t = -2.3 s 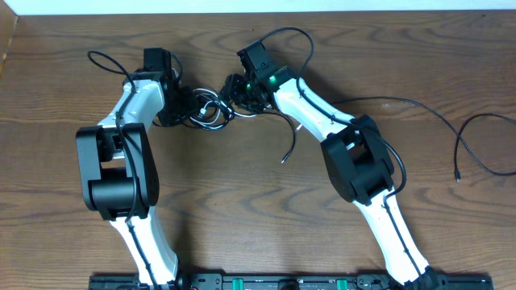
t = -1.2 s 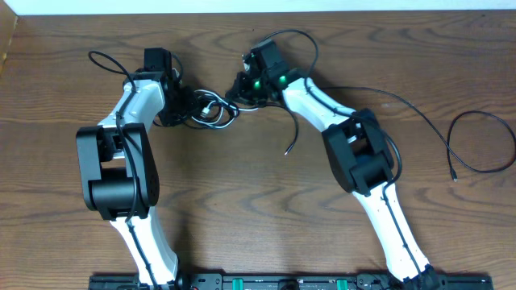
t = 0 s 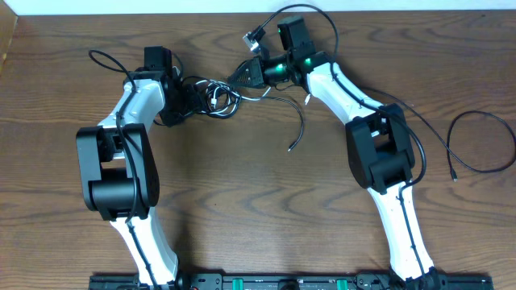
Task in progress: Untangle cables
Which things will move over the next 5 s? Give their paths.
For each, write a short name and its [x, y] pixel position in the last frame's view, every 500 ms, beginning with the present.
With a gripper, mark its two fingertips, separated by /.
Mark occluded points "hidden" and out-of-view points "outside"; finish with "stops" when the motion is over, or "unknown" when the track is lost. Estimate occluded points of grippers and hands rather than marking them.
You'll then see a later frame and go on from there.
black cable: [343, 97] [343, 95] [343, 93] [342, 94] [340, 95] [335, 98] [328, 102] stops
white cable: [229, 96] [231, 93] [238, 89] [239, 87] [234, 89] [233, 97] [234, 109] [242, 112] [247, 112] stops
robot's left gripper: [184, 116]/[204, 106] [185, 116]/[205, 106] [182, 116]/[211, 102] [185, 104]/[215, 91] [188, 102]/[217, 90] [188, 102]/[217, 90] [185, 100]/[213, 92] [190, 103]/[213, 105] [204, 104]/[225, 111] [210, 103]/[229, 112] [217, 108]/[225, 111]
robot's right gripper: [229, 81]/[229, 81] [235, 71]/[235, 71] [240, 66]/[240, 66] [242, 66]/[242, 66] [226, 72]/[226, 72] [237, 80]/[237, 80] [230, 94]/[230, 94] [241, 95]/[241, 95] [244, 94]/[244, 94] stops

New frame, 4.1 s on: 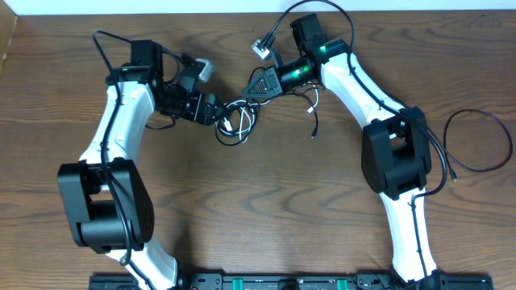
black cable: [329, 102] [328, 102] [328, 101] [327, 100] [322, 95] [314, 95] [306, 97] stops
white cable: [248, 112] [247, 111] [246, 110] [243, 109] [234, 106] [228, 104] [216, 110] stops
robot's left gripper: [207, 104]/[228, 112] [210, 103]/[229, 112] [217, 108]/[225, 111] [220, 109]/[221, 109] [198, 105]/[199, 105] [189, 105]/[191, 105] [179, 107]/[181, 106] [194, 105]/[195, 105] [193, 111]/[194, 111] [197, 116]/[198, 116] [200, 117]/[201, 117]
robot's right gripper: [244, 94]/[244, 94] [245, 93]/[245, 93] [245, 92]/[245, 92] [243, 89]/[243, 89] [245, 84]/[245, 84] [257, 58]/[257, 58] [273, 63]/[276, 63] [239, 75]/[246, 76] [209, 90]/[215, 95] [199, 91]/[207, 96] [194, 94]/[197, 95]

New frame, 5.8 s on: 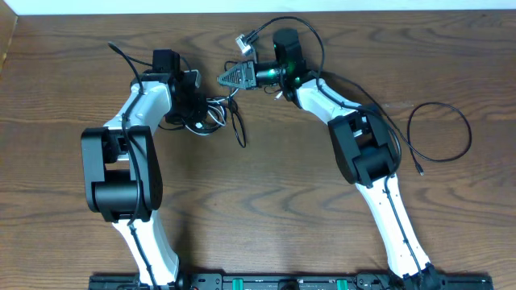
white cable: [218, 108] [219, 99] [218, 98] [215, 96] [215, 98] [213, 98] [212, 98] [211, 99] [209, 100] [209, 99] [212, 96]
robot's left gripper: [202, 116]/[204, 115] [202, 113]/[204, 113] [199, 114]/[201, 113] [190, 115]/[192, 114] [186, 116]/[188, 115] stops
robot's right gripper: [219, 80]/[219, 80] [228, 59]/[228, 59] [235, 54]/[235, 54] [272, 65]/[272, 65] [305, 88]/[305, 88] [279, 79]/[291, 86] [223, 93]/[240, 98] [202, 81]/[221, 85] [201, 82]/[203, 82] [215, 72]/[215, 72] [246, 68]/[246, 68]

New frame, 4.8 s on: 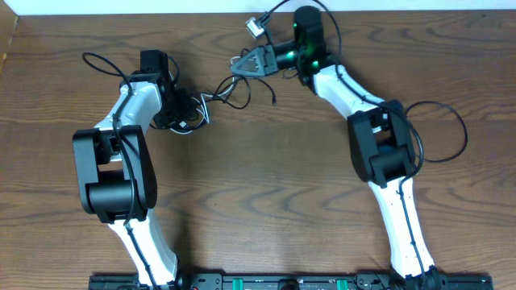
white cable: [210, 97] [214, 96] [213, 97] [216, 96] [219, 97] [221, 98] [228, 99] [237, 103] [239, 106] [239, 110] [238, 114]
robot's left gripper: [183, 117]/[189, 114] [182, 116]/[185, 114] [181, 115]/[182, 114] [184, 104]/[185, 103] [189, 103]/[191, 101] [193, 104]/[203, 93] [192, 103]/[203, 94] [183, 112]/[199, 100] [200, 115]/[213, 108] [200, 114]/[210, 109] [200, 113]/[203, 112]
robot's right gripper: [234, 70]/[234, 70] [263, 69]/[263, 69] [268, 86]/[268, 86] [273, 95]/[273, 95] [278, 92]/[278, 92] [284, 69]/[284, 69] [295, 55]/[295, 55] [309, 54]/[309, 54] [314, 61]/[314, 61] [327, 65]/[327, 65] [334, 68]/[334, 68]

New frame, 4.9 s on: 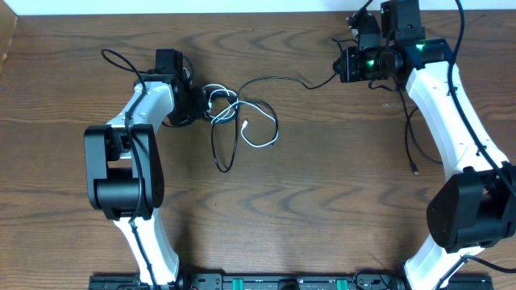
black cable: [306, 98] [306, 98] [307, 98] [308, 96] [309, 102] [311, 108] [311, 111] [311, 109] [310, 105] [307, 105] [306, 107]
robot's left gripper: [201, 113]/[202, 112] [199, 113]/[207, 109] [206, 109]/[207, 108] [204, 110]/[205, 109] [204, 111]/[206, 110] [202, 112]/[211, 108] [199, 112]/[215, 106] [195, 112]/[216, 104] [192, 113]/[215, 104] stops
robot's right gripper: [334, 67]/[334, 67] [332, 69]/[332, 69] [332, 69]/[332, 69] [366, 45]/[366, 45] [402, 72]/[402, 72] [407, 98]/[407, 98] [405, 116]/[405, 116] [392, 112]/[406, 115] [377, 87]/[408, 95] [352, 80]/[384, 89] [331, 66]/[358, 71]

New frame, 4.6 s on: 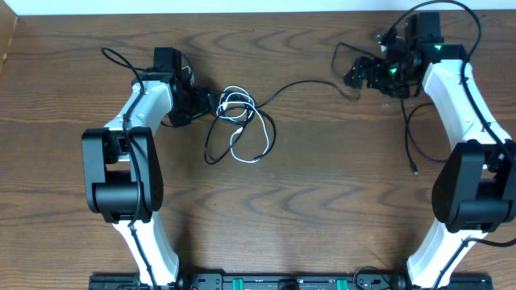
robot's left gripper: [192, 116]/[216, 107] [193, 116]/[217, 106] [193, 116]/[217, 106] [194, 116]/[215, 107] [195, 115]/[215, 108] [196, 114]/[213, 108] [205, 110]/[211, 108] [210, 109]/[212, 109] [211, 110]/[212, 110] [197, 111]/[199, 111] [207, 112]/[209, 111]
robot's right gripper: [345, 80]/[377, 88] [324, 61]/[347, 67] [262, 84]/[284, 94] [258, 90]/[278, 101] [247, 89]/[266, 99] [249, 92]/[264, 99] [254, 94]/[256, 95] [258, 81]/[258, 81] [273, 67]/[273, 67] [276, 72]/[276, 72] [272, 82]/[278, 88]

